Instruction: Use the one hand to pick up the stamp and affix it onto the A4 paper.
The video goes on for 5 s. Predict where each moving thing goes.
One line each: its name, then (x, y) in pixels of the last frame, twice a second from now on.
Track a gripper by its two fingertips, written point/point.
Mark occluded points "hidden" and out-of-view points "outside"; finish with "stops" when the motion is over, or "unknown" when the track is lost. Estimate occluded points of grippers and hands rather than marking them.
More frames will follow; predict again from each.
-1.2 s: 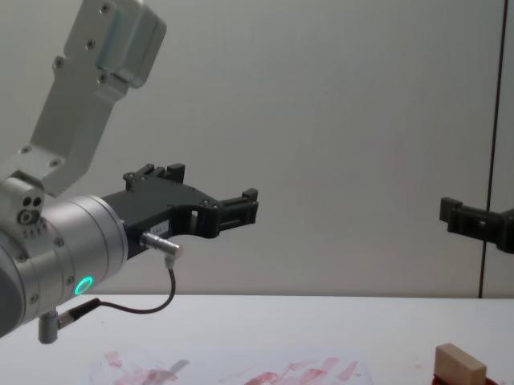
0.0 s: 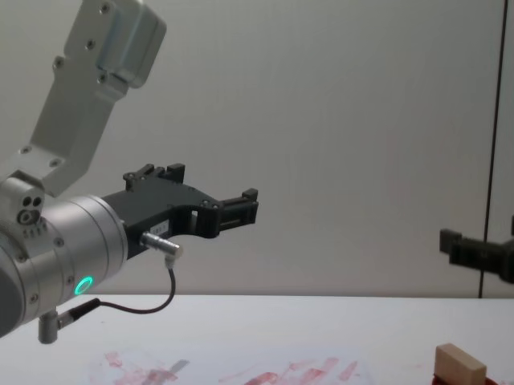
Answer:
wooden block stamp: (460, 368) (460, 368) (460, 368) (460, 368) (460, 368) (456, 368) (436, 350) (391, 340) (356, 361) (341, 383) (338, 383)
right gripper: (447, 240)/(512, 225) (452, 296)/(512, 277) (446, 340)/(509, 317) (441, 363)/(500, 341) (439, 374)/(489, 357) (447, 363)/(469, 356) (428, 340)/(449, 334) (385, 329)/(405, 322) (349, 352)/(369, 342) (335, 378)/(355, 368) (333, 382)/(353, 378)

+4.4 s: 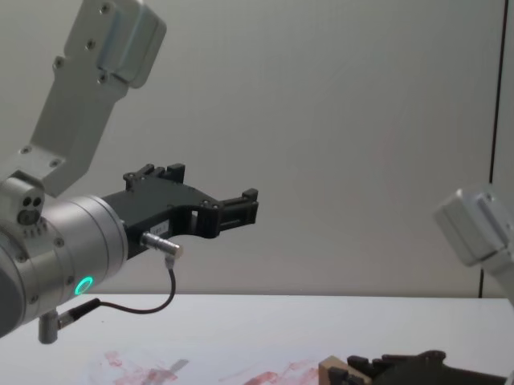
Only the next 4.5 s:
wooden block stamp: (341, 383) (339, 383) (337, 383) (366, 353) (395, 321) (420, 318) (443, 336) (461, 352) (463, 364) (463, 365)
right gripper: (335, 378)/(355, 367) (333, 381)/(353, 376) (331, 383)/(352, 383) (360, 348)/(380, 345) (388, 311)/(409, 305) (413, 307)/(433, 301) (434, 326)/(454, 319) (450, 344)/(471, 336) (448, 358)/(472, 347) (436, 331)/(486, 314)

